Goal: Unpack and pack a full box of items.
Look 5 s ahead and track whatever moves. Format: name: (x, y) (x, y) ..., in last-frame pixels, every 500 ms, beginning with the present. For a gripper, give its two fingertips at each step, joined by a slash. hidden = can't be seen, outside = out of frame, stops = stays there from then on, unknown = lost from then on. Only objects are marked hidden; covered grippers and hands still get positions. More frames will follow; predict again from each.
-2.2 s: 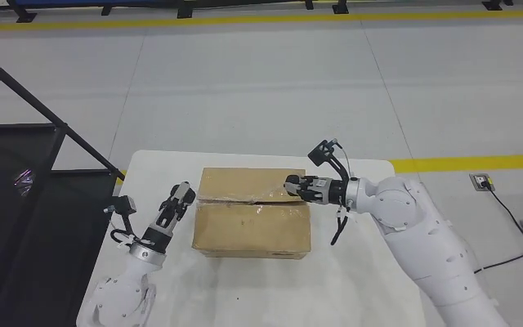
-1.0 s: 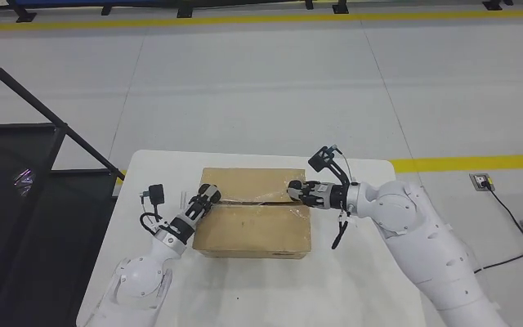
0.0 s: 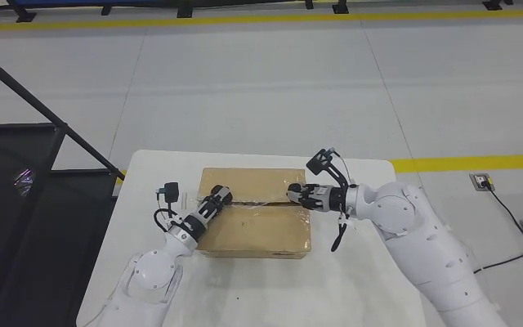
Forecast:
robot's left gripper: (226, 189)/(228, 186) (229, 191)/(231, 188) (229, 192)/(231, 189) (227, 191)/(229, 189) (227, 192)/(228, 190) (219, 191)/(221, 188) (213, 196)/(214, 193) (214, 191)/(215, 189) (231, 184)/(231, 184) (233, 192)/(233, 192) (226, 191)/(226, 190)
robot's right gripper: (286, 193)/(286, 193) (287, 195)/(287, 194) (290, 201)/(290, 200) (290, 202)/(291, 201) (284, 212)/(305, 190) (282, 214)/(300, 194) (281, 214)/(299, 193) stops

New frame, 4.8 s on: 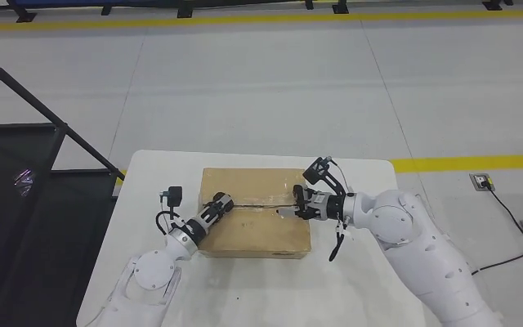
robot's left gripper: (229, 195)/(229, 195) (216, 185)/(216, 185) (216, 190)/(217, 189) (218, 191)/(218, 190) (217, 187)/(217, 187) (190, 179)/(190, 178) (175, 188)/(175, 187) (177, 198)/(176, 198) (193, 203)/(193, 202) (196, 203)/(196, 203) (192, 204)/(192, 203)
robot's right gripper: (277, 213)/(296, 191) (277, 213)/(296, 191) (276, 215)/(297, 191) (282, 211)/(307, 187) (281, 201)/(308, 176) (266, 210)/(286, 192) (273, 194)/(284, 192) (276, 193)/(276, 193) (261, 196)/(261, 196) (244, 198)/(244, 198) (251, 199)/(251, 199)

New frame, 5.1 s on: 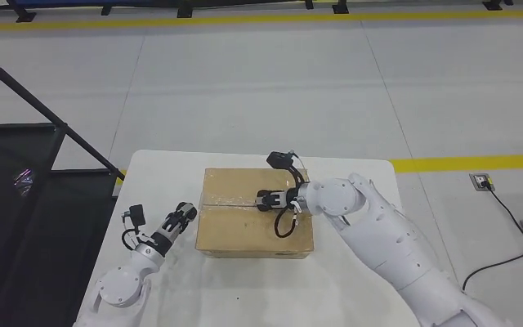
robot's left gripper: (191, 204)/(192, 203) (191, 203)/(191, 203) (189, 204)/(189, 203) (195, 206)/(195, 206) (201, 208)/(201, 207) (200, 208)/(200, 208) (195, 209)/(195, 208) (185, 209)/(185, 209) stops
robot's right gripper: (255, 200)/(255, 200) (283, 196)/(283, 196) (303, 192)/(304, 192) (272, 199)/(273, 199) (240, 200)/(240, 200) (215, 195)/(216, 195) (198, 198)/(198, 198) (190, 203)/(191, 203) (193, 187)/(194, 187) (221, 189)/(221, 189) (241, 190)/(241, 190)

